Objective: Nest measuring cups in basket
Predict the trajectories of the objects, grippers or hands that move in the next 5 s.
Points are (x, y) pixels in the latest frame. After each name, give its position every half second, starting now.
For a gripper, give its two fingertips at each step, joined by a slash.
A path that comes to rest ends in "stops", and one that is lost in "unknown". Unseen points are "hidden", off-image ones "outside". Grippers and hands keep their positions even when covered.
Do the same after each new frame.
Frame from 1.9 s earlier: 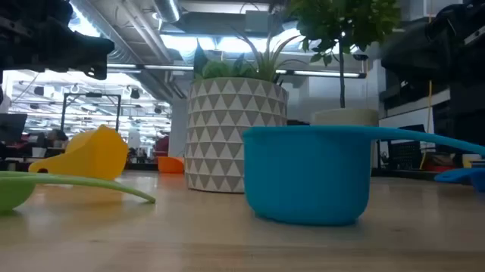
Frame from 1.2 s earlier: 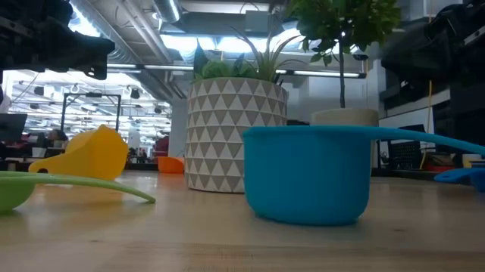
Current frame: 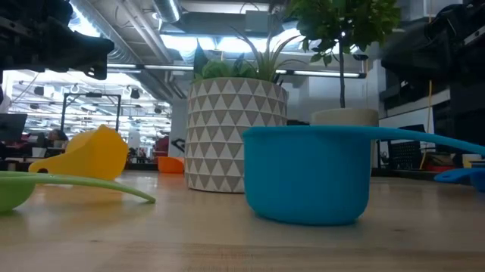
left gripper: (114, 45)/(104, 78) (115, 40)/(105, 75) (120, 17)/(103, 65) (127, 11)/(102, 55) (134, 6)/(101, 45) (112, 28)/(81, 50) (58, 94)/(64, 83) (51, 123)/(49, 122) (53, 148)/(45, 149) (67, 164)/(55, 158) (59, 175)/(53, 167)

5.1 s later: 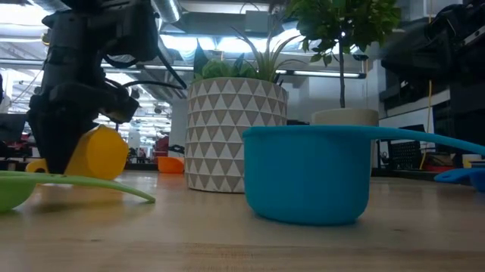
yellow measuring cup: (89, 156) (103, 153) (125, 80) (148, 51) (171, 23) (189, 0) (190, 0) (192, 0) (196, 0) stops
left gripper: (57, 177)/(52, 169) (70, 175)/(65, 170) (93, 92)/(86, 89) (124, 59)/(105, 63) (154, 26)/(124, 37) (178, 0)/(139, 16) stops
right gripper: (382, 62)/(394, 70) (382, 62)/(394, 70) (383, 41)/(399, 63) outside outside outside outside outside outside (254, 0)/(271, 9) (254, 0)/(271, 9)

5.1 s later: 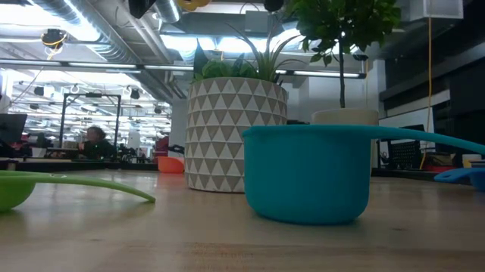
yellow measuring cup: (197, 0) hidden hidden hidden (335, 0) (338, 28) (340, 68) (334, 92) (329, 157) stops
left gripper: (178, 0)/(138, 17) (183, 0)/(138, 17) (191, 5)/(136, 19) (192, 8)/(135, 20) stops
right gripper: (254, 0)/(271, 9) outside outside outside outside outside (309, 51)/(303, 63) (298, 66)/(299, 73) (289, 81)/(316, 78) (340, 56)/(363, 59) (390, 32)/(409, 39)

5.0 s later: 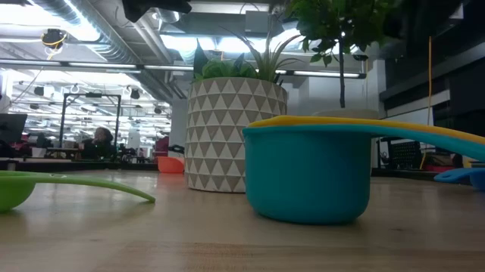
purple measuring cup: hidden hidden hidden hidden hidden hidden (483, 172) (449, 39) (363, 0) (329, 9) (320, 52)
right gripper: (390, 32)/(409, 39) (450, 65)/(463, 73) (483, 121)/(483, 125) (483, 140)/(483, 142) (483, 162)/(483, 162) (483, 162)/(483, 162) (483, 162)/(483, 162) (466, 49)/(474, 53) outside (320, 9)/(325, 15) (309, 55)/(315, 59)

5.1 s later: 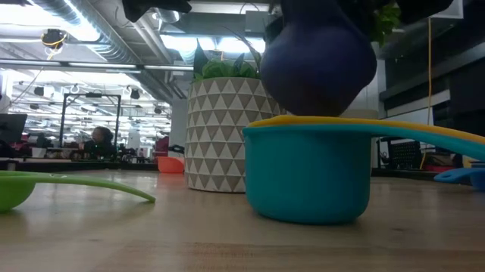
yellow measuring cup: (329, 157) (328, 155) (321, 157) (321, 157) (320, 157) (319, 157) (320, 155) (321, 153) (305, 155) (305, 155) (297, 154)
teal measuring cup: (320, 170) (320, 167) (315, 168) (315, 168) (314, 168) (314, 168) (314, 167) (311, 167) (289, 170) (289, 170) (284, 170)
purple measuring cup: (318, 60) (307, 88) (286, 129) (286, 129) (286, 133) (286, 139) (286, 138) (287, 133) (289, 146) (289, 146) (286, 144)
left gripper: (191, 10)/(134, 22) (191, 10)/(134, 22) (190, 10)/(131, 23) (185, 18)/(123, 34) (186, 52)/(142, 72) (189, 91)/(168, 116) (214, 106)/(205, 133) (262, 84)/(249, 112) (271, 63)/(260, 95) (237, 89)/(226, 122) (241, 93)/(229, 125)
right gripper: (307, 64)/(313, 68) (296, 94)/(305, 97) (279, 82)/(297, 75) (302, 66)/(323, 61) (329, 95)/(350, 91) (357, 134)/(377, 130) (375, 155)/(395, 152) (375, 145)/(393, 144) (356, 123)/(371, 121) (380, 153)/(398, 149) (364, 154)/(377, 147)

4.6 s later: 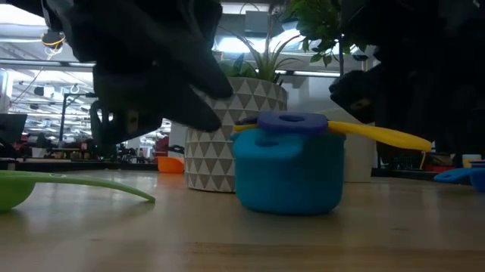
yellow measuring cup: (305, 155) (295, 153) (285, 152) (277, 153) (272, 155) (270, 152) (268, 156) stops
teal measuring cup: (289, 170) (283, 169) (277, 169) (271, 169) (266, 169) (267, 165) (266, 168) stops
purple measuring cup: (289, 146) (285, 143) (281, 141) (277, 142) (274, 147) (272, 144) (270, 148) stops
left gripper: (230, 94)/(219, 127) (244, 93)/(231, 124) (257, 93)/(243, 121) (258, 83)/(243, 113) (246, 88)/(233, 118) (254, 106)/(241, 132) (221, 76)/(211, 112) (191, 15)/(162, 32) (175, 20)/(148, 23) (161, 43)/(142, 36) (155, 87)/(146, 88)
right gripper: (385, 159)/(403, 155) (359, 152)/(371, 145) (332, 146)/(338, 136) (325, 144)/(322, 132) (329, 145)/(321, 134) (313, 143)/(311, 130) (364, 127)/(358, 116) (383, 60)/(390, 54) (373, 51)/(383, 45) (358, 59)/(367, 53) (357, 62)/(366, 57)

